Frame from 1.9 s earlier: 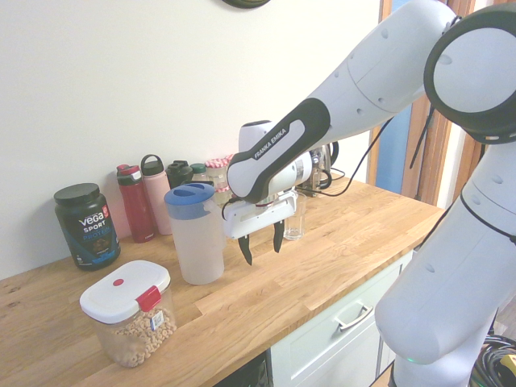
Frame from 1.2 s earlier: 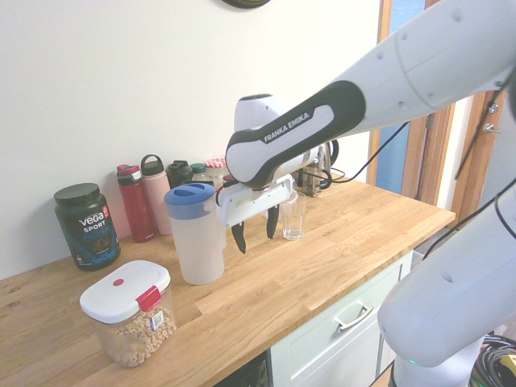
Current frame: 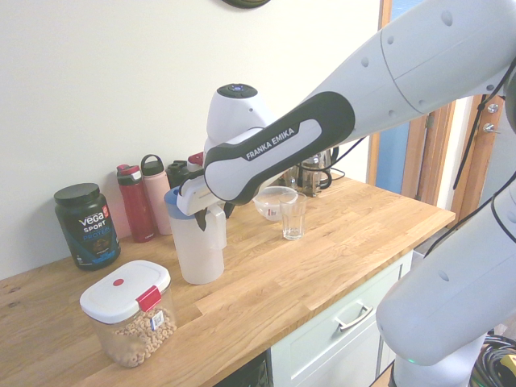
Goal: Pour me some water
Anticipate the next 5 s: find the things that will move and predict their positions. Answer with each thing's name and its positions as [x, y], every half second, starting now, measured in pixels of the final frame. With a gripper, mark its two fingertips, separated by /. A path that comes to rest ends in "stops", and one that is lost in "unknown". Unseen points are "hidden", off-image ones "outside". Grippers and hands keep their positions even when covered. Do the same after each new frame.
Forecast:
translucent pitcher with blue lid: [198, 234] [197, 233] [196, 231] [202, 227] [244, 228] [306, 222] [348, 211] [347, 201] [345, 191] [344, 184] [343, 185]
robot gripper: [203, 231]/[227, 218] [207, 227]/[223, 218] [210, 224]/[219, 218] [217, 217]/[226, 211] [265, 208]/[271, 202] [328, 199]/[331, 193] [368, 189]/[367, 183] [360, 178]/[358, 173] [351, 167]/[349, 164] [343, 159]/[341, 157] [341, 161]/[339, 159]

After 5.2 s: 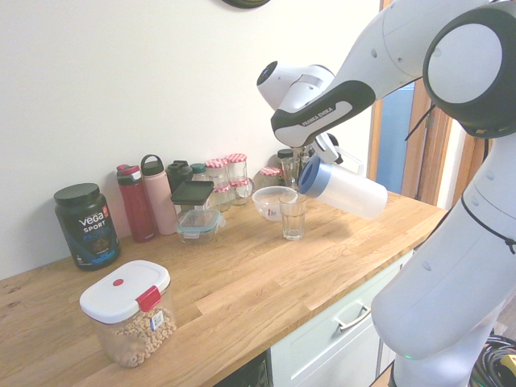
translucent pitcher with blue lid: [343, 185] [339, 191] [349, 188] [342, 197] [323, 207] [257, 196] [226, 206] [213, 223] [206, 233] [203, 239] [200, 246]
robot gripper: [341, 162]/[339, 160] [339, 165]/[336, 163] [358, 161]/[358, 157] [361, 173]/[363, 169] [347, 188]/[353, 184] [270, 184]/[279, 180] [230, 200]/[240, 196] [214, 220]/[223, 217] [204, 232]/[219, 227] [197, 239]/[221, 232] [191, 247]/[224, 237]

